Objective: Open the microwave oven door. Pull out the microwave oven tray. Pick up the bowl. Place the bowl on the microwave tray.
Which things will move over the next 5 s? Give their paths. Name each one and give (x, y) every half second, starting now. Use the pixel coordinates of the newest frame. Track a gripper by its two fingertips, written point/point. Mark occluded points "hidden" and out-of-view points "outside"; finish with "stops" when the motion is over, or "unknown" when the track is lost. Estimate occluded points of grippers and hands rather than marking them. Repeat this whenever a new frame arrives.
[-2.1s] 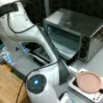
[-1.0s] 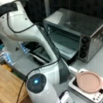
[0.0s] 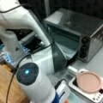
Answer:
green bowl: (69, 101) (70, 93) (69, 82) (62, 70) (61, 61) (59, 56) (60, 52) (62, 48) (61, 48) (60, 46) (60, 44)
orange toy carrot: (67, 101) (69, 94) (69, 84) (63, 73) (62, 64) (59, 58) (60, 53) (63, 49) (62, 49) (61, 47) (61, 46)
gripper: outside outside (59, 92)/(59, 91) (52, 79)/(52, 78) (51, 67)/(51, 67) (49, 61)/(49, 60) (50, 58)/(51, 57) (53, 53)/(54, 53) (52, 53)/(52, 53) (51, 51)/(51, 51) (51, 50)/(52, 49)

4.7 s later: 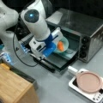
green bowl: (59, 45) (60, 44) (61, 44) stops
orange toy carrot: (61, 46) (61, 45) (63, 44) (64, 44) stops
gripper: (51, 50)/(51, 50) (52, 49)/(52, 49) (54, 49)/(54, 48) (54, 50)/(56, 49) (50, 52)/(58, 45) (44, 48)/(53, 40) (43, 52)/(53, 43) (49, 61)/(58, 50) (52, 67)/(60, 56) (54, 71)/(62, 60) (56, 72)/(62, 61)

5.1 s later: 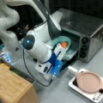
green bowl: (62, 45) (62, 45) (62, 45) (62, 45) (62, 45) (62, 45) (62, 45) (63, 44) (64, 43) hidden hidden
glass oven door: (54, 56) (54, 56) (54, 56) (54, 56) (54, 55) (53, 52) (54, 49) (55, 46) (56, 43) (60, 40) (62, 38)
metal oven tray: (63, 47) (63, 47) (63, 47) (63, 47) (63, 47) (63, 47) (63, 47) (64, 46) (65, 44) hidden hidden
gripper: (56, 73)/(63, 62) (57, 73)/(64, 62) (58, 72)/(65, 60) (59, 70)/(65, 59) (59, 69)/(65, 57) (61, 65)/(67, 54) (64, 62)/(71, 51) (65, 59)/(72, 47) (65, 53)/(72, 42) (70, 43)/(77, 32) (71, 36)/(79, 26)

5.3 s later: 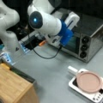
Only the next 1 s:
gripper: (66, 38)/(74, 27) (58, 38)/(67, 28) (52, 43)/(62, 33)

